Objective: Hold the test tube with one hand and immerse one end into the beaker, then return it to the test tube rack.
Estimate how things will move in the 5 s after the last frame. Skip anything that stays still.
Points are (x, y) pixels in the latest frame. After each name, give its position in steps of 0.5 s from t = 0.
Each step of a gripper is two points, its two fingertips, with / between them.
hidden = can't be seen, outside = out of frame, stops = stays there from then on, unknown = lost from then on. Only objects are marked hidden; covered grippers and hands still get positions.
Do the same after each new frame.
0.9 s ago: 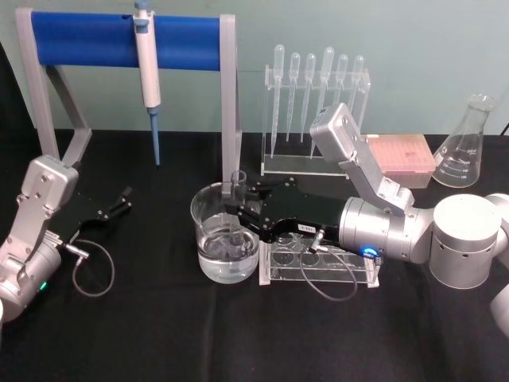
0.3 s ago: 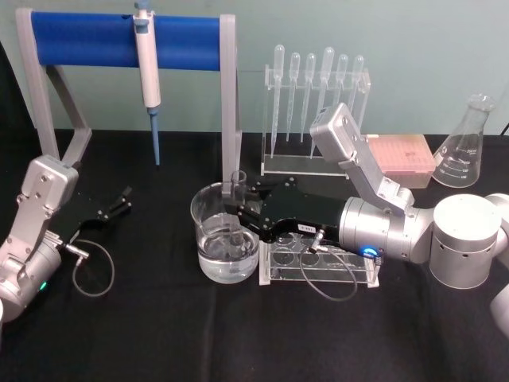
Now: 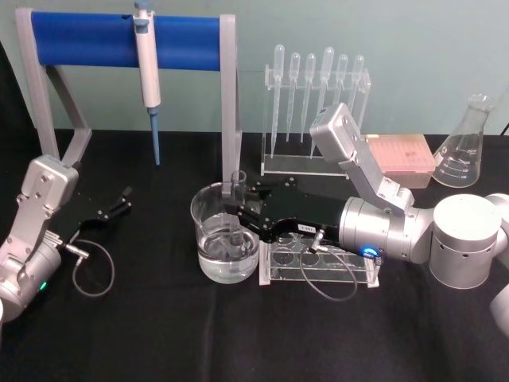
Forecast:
clear glass test tube: (238, 209) (238, 209) (238, 209) (241, 187) (253, 165) (283, 148) (336, 160) (339, 184) (332, 194) (327, 201) (323, 209)
robot's right gripper: (231, 209)/(237, 199) (231, 209)/(237, 199) (231, 209)/(237, 199) (235, 192)/(241, 182) (243, 153)/(250, 142) (279, 133)/(286, 122) (335, 153)/(342, 142) (339, 175)/(346, 164) (331, 184)/(338, 173) (324, 190)/(330, 180) (320, 201)/(327, 191)

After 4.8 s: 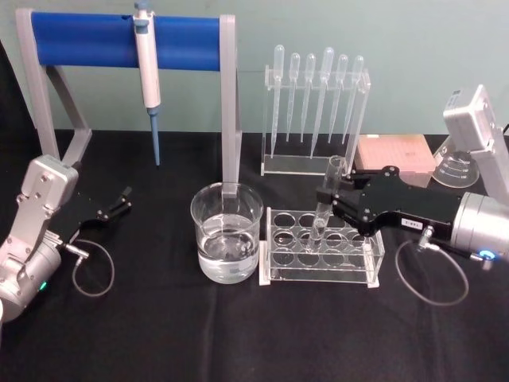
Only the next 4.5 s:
clear glass test tube: (324, 205) (321, 216) (320, 218) (320, 220) (324, 231) stops
robot's right gripper: (322, 196)/(328, 186) (317, 207)/(323, 197) (316, 210)/(323, 200) (316, 210)/(323, 200) (309, 218)/(328, 190) (332, 168)/(367, 135) (410, 129)/(461, 120) (416, 161)/(468, 154) stops

